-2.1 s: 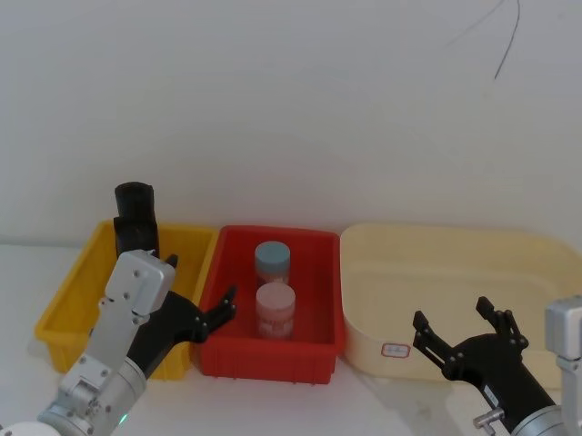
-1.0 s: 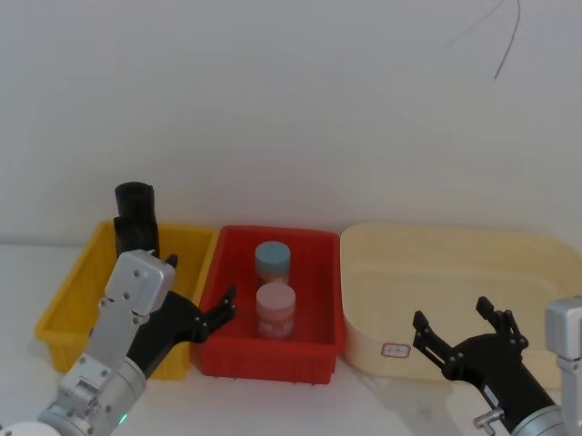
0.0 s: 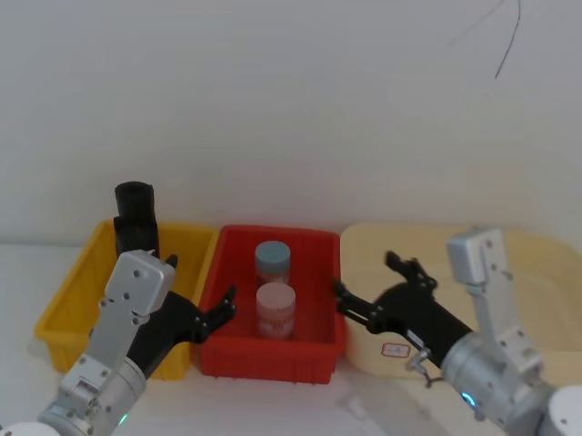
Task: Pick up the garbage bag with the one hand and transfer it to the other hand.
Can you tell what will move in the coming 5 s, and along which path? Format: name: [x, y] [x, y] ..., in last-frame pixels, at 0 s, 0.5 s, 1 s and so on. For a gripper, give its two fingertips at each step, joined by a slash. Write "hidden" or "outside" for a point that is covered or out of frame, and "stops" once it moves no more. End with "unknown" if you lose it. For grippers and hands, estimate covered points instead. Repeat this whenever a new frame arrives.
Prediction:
pink-lidded toothpick jar: [276, 311] [276, 311] [276, 311] [276, 311] [276, 311] [276, 311] [276, 311] [275, 311] [273, 310] [280, 295] [296, 261]
robot's right gripper: [336, 282]/[388, 256] [277, 284]/[324, 251] [251, 289]/[296, 257] [247, 296]/[291, 263] [263, 304]/[305, 272] [263, 314]/[304, 282] [251, 312]/[291, 282] [248, 316]/[285, 287] [253, 313]/[278, 293] [255, 300]/[282, 280] [281, 251]/[311, 233]

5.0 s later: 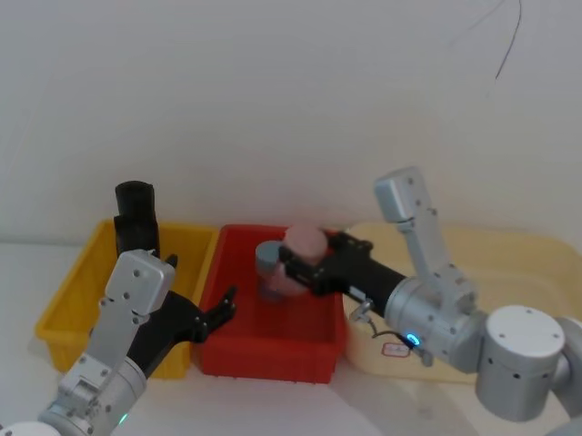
pink-lidded toothpick jar: [296, 261] [353, 227] [403, 249] [453, 272] [445, 289] [430, 307] stops
robot's left gripper: [180, 258]/[235, 290] [180, 258]/[235, 290] [180, 258]/[235, 290] [180, 258]/[235, 290] [180, 258]/[235, 290] [179, 258]/[235, 290] [146, 256]/[208, 285] [89, 268]/[156, 286] [72, 267]/[136, 280] [100, 258]/[159, 272] [115, 249]/[173, 265]
robot's right gripper: [281, 251]/[311, 233] [331, 219]/[367, 204] [393, 219]/[432, 209] [433, 253]/[472, 246] [428, 268]/[473, 261] [419, 271]/[475, 263] stops

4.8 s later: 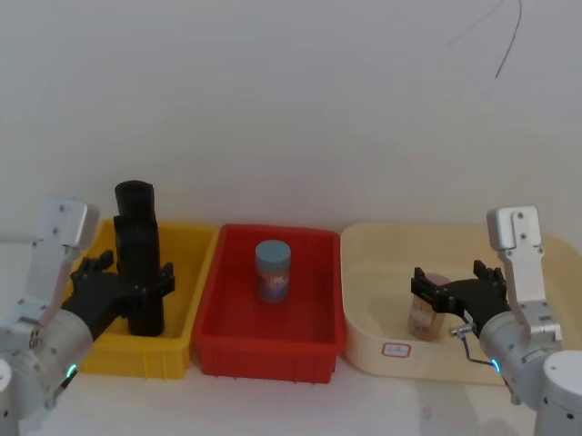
black garbage bag roll: [141, 277] [141, 277] [141, 277] [141, 277] [148, 268] [159, 254] [170, 239] [178, 201] [202, 180] [245, 175] [286, 176]
robot's left gripper: [114, 253]/[171, 268] [109, 241]/[168, 258] [120, 231]/[177, 250] [125, 228]/[181, 246] [137, 230]/[171, 241] [141, 229]/[170, 239] [170, 195]/[198, 205] [176, 149]/[205, 162] [205, 134]/[233, 147] [252, 130]/[276, 145] [296, 132]/[317, 148]
robot's right gripper: [417, 272]/[473, 263] [417, 272]/[473, 263] [417, 272]/[473, 263] [417, 272]/[473, 263] [417, 272]/[473, 263] [417, 272]/[473, 263] [417, 272]/[473, 263] [417, 272]/[473, 263] [417, 272]/[473, 263] [404, 261]/[460, 250] [379, 246]/[433, 230]

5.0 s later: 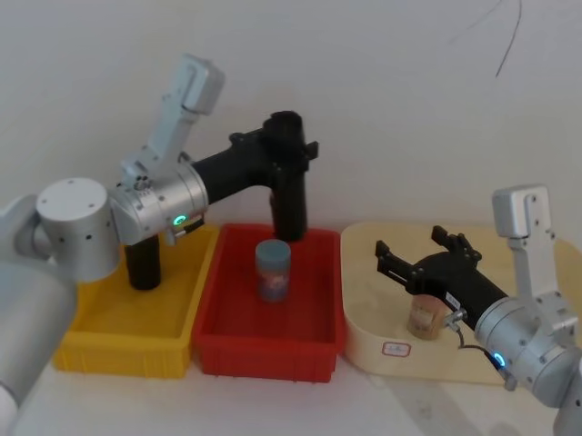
black garbage bag roll: [286, 176] [329, 182] [347, 191] [352, 194] [354, 195] [354, 196] [353, 196] [351, 195] [349, 195] [349, 194] [370, 191]
robot's left gripper: [296, 132]/[317, 148] [344, 138]/[361, 156] [364, 147]/[380, 166] [371, 151]/[385, 170] [372, 152]/[387, 172] [373, 153]/[387, 172] [373, 153]/[387, 172] [373, 153]/[387, 172] [373, 153]/[387, 172] [372, 151]/[389, 174] [366, 145]/[393, 182]
robot's right gripper: [379, 246]/[433, 230] [365, 247]/[417, 228] [359, 248]/[412, 230] [346, 239]/[399, 219] [331, 233]/[384, 211] [318, 228]/[370, 206] [308, 221]/[358, 199] [311, 215]/[347, 199] [316, 212]/[340, 201] stops

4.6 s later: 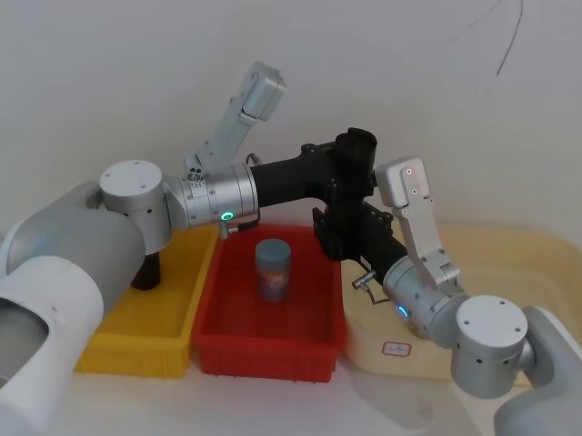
black garbage bag roll: [349, 193] [375, 190] [401, 187] [432, 184] [477, 183] [500, 201] [501, 263] stops
robot's left gripper: [371, 150]/[390, 175] [366, 145]/[393, 182] [366, 145]/[393, 182] [366, 145]/[393, 182] [366, 145]/[393, 182] [366, 145]/[393, 182] [366, 145]/[393, 182] [366, 145]/[393, 182] [366, 144]/[394, 181] [367, 114]/[395, 157] [369, 59]/[400, 110]
robot's right gripper: [315, 212]/[339, 201] [318, 210]/[342, 200] [353, 204]/[378, 195] [406, 200]/[431, 195] [452, 198]/[479, 195] [474, 201]/[503, 198] [469, 204]/[523, 199] [468, 205]/[528, 199] [468, 205]/[528, 199] [486, 183]/[550, 177] [524, 143]/outside

